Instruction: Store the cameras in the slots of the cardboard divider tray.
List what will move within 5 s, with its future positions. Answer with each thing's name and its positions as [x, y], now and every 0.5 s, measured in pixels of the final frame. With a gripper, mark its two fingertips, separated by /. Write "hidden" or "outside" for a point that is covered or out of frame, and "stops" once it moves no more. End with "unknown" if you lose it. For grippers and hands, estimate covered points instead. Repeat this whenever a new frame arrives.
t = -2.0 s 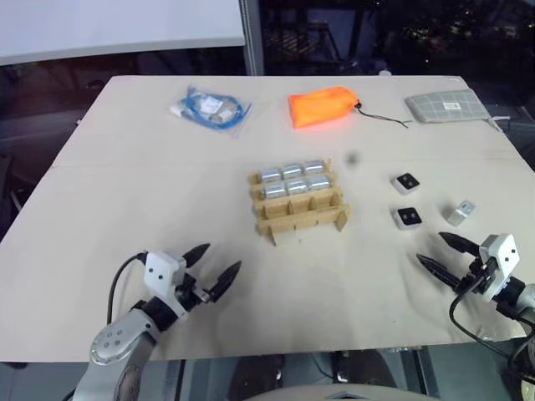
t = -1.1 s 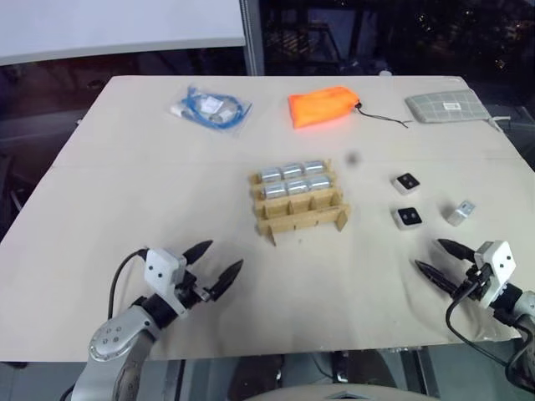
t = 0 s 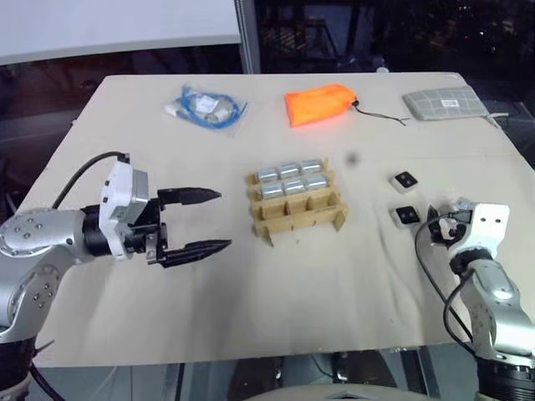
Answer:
small silver camera: [458, 211] [454, 209] [454, 206] [407, 168] [312, 167] [273, 198] [267, 204] [262, 210] [267, 211] [269, 211] [271, 210]
left gripper: [222, 195]/[232, 241] [221, 189]/[230, 237] [222, 191]/[231, 239] [213, 193]/[224, 239] [191, 200]/[208, 243] [174, 207]/[197, 250] [169, 206]/[194, 247] [168, 205]/[194, 246] [173, 205]/[199, 246] [191, 200]/[211, 241] [219, 189]/[230, 231]
right gripper: [431, 205]/[465, 201] [437, 206]/[465, 202] [444, 206]/[462, 204] [402, 171]/[416, 164] [315, 174]/[319, 157] [279, 204]/[277, 186] [274, 210]/[271, 193] [269, 216]/[264, 200] [279, 214]/[272, 186] [312, 192]/[316, 155] [375, 199]/[396, 181]

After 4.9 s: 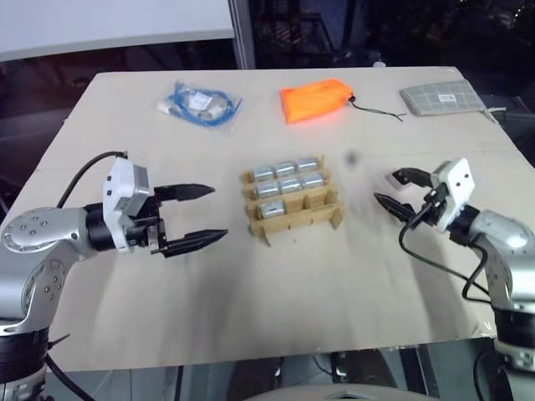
silver camera with black face: [402, 213] [400, 214] [400, 213] [337, 210] [292, 225] [285, 224] [293, 193] [299, 189] [298, 195] stops
left gripper: [216, 190]/[228, 231] [231, 187]/[239, 229] [234, 190]/[242, 232] [265, 202]/[272, 234] [278, 210]/[286, 236] [283, 218]/[288, 232] [289, 190]/[298, 201] [295, 185]/[302, 197] [295, 191]/[303, 203] stops
right gripper: [374, 194]/[391, 174] [382, 218]/[417, 209] [390, 217]/[411, 212] [336, 223]/[342, 200] [297, 240]/[293, 211] [290, 239]/[288, 209] [308, 228]/[319, 184] [335, 206]/[358, 164] [350, 197]/[382, 157] [354, 195]/[388, 157] [352, 243]/[370, 202]

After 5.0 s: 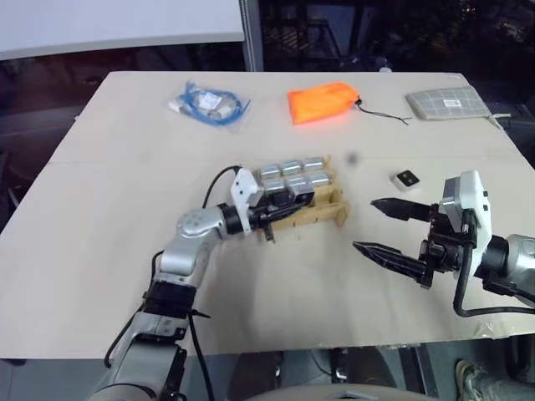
silver camera with black face: [405, 180] [407, 181] [408, 182] [408, 182] [406, 180] [404, 179] [401, 179] [377, 169] [330, 188] [320, 196] [321, 196]
left gripper: [298, 191]/[305, 204] [301, 191]/[309, 204] [302, 187]/[314, 207] [297, 185]/[311, 211] [270, 186]/[278, 220] [251, 179]/[255, 220] [248, 172]/[254, 215] [280, 171]/[294, 191] [309, 177]/[324, 186] [316, 184]/[330, 195] [320, 182]/[332, 192]
right gripper: [352, 243]/[370, 202] [361, 251]/[379, 212] [363, 257]/[382, 218] [366, 252]/[386, 215] [383, 211]/[411, 186] [392, 186]/[423, 171] [391, 184]/[412, 175] [368, 181]/[386, 160] [332, 205]/[332, 171] [321, 211]/[320, 178] [326, 211]/[332, 174]

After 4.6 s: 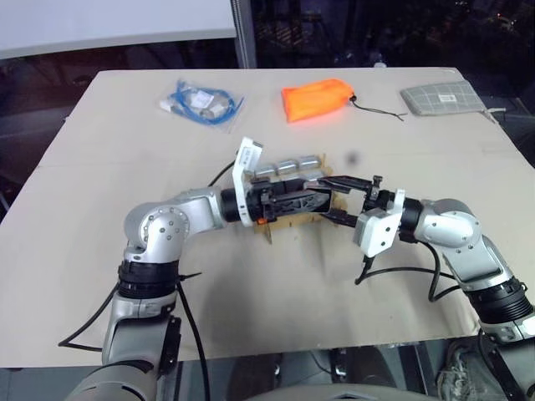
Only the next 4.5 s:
silver camera with black face: [318, 197] [321, 195] [325, 194] [341, 185] [332, 185] [332, 186] [333, 190] [331, 191] [329, 194] [327, 197]
left gripper: [318, 185]/[331, 197] [321, 182]/[332, 191] [325, 178]/[333, 184] [344, 170]/[350, 180] [335, 174]/[344, 186] [334, 175]/[344, 187] [335, 179]/[346, 190] [313, 185]/[326, 199] [279, 195]/[295, 214] [245, 206]/[263, 228]
right gripper: [318, 212]/[318, 180] [328, 211]/[335, 173] [338, 210]/[353, 166] [379, 233]/[398, 195] [390, 235]/[415, 202] [392, 230]/[418, 197] [393, 226]/[419, 193] [394, 228]/[422, 196] [397, 233]/[423, 204] [399, 239]/[425, 211]

